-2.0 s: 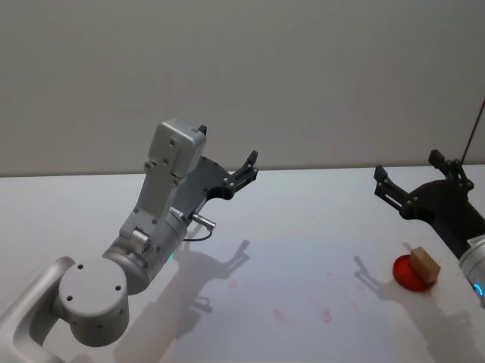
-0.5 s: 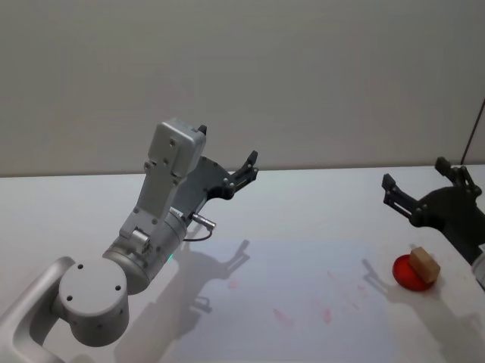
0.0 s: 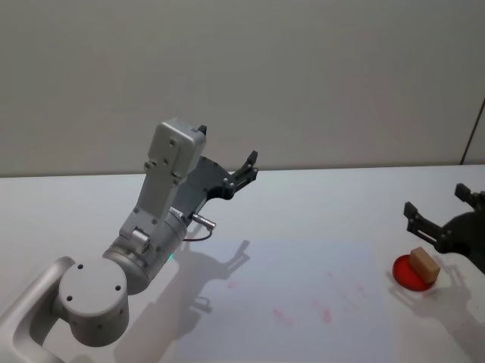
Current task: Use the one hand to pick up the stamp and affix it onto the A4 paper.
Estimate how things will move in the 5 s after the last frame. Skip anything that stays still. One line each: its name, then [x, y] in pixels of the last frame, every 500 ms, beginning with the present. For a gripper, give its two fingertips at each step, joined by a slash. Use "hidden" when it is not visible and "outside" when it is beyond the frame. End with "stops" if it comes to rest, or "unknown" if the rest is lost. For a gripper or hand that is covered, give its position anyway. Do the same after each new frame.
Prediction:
robot's right gripper: [408, 211]/[456, 193] [423, 234]/[470, 216] [422, 251]/[468, 232] [417, 265]/[462, 245] [414, 269]/[458, 249] [409, 270]/[452, 251] [406, 271]/[449, 252] [404, 272]/[446, 254] [406, 268]/[435, 256] [416, 265]/[426, 260] [417, 266]/[427, 262]

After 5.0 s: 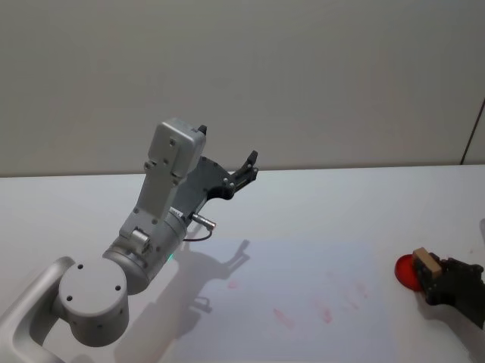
wooden stamp: [427, 266] [427, 267] [420, 259] [395, 242] [369, 247] [354, 258] [348, 268] [349, 274] [352, 273] [350, 251] [356, 232]
robot's right gripper: [417, 266]/[427, 262] [418, 268]/[428, 264] [412, 257]/[422, 254] [390, 240]/[400, 236] [358, 246]/[367, 241] [346, 258]/[355, 253] [340, 267]/[349, 262] [342, 275]/[351, 269] [344, 275]/[353, 269] [344, 257]/[353, 252] [344, 229]/[354, 224]

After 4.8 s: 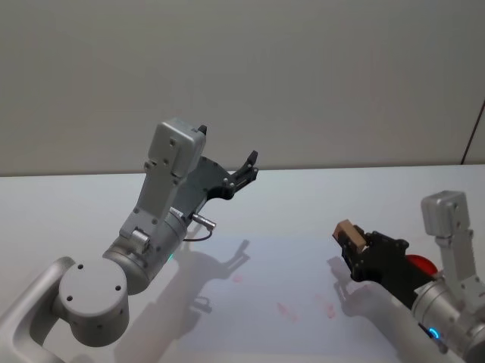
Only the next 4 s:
wooden stamp: [349, 237] [365, 225] [395, 226] [421, 244] [432, 257] [436, 262] [432, 264] [429, 265] [428, 268]
robot's right gripper: [341, 239]/[351, 235] [355, 223]/[364, 219] [389, 228]/[399, 223] [413, 246]/[423, 241] [424, 259]/[434, 254] [427, 264]/[436, 258] [422, 265]/[431, 260] [418, 266]/[430, 259] [405, 268]/[437, 251]

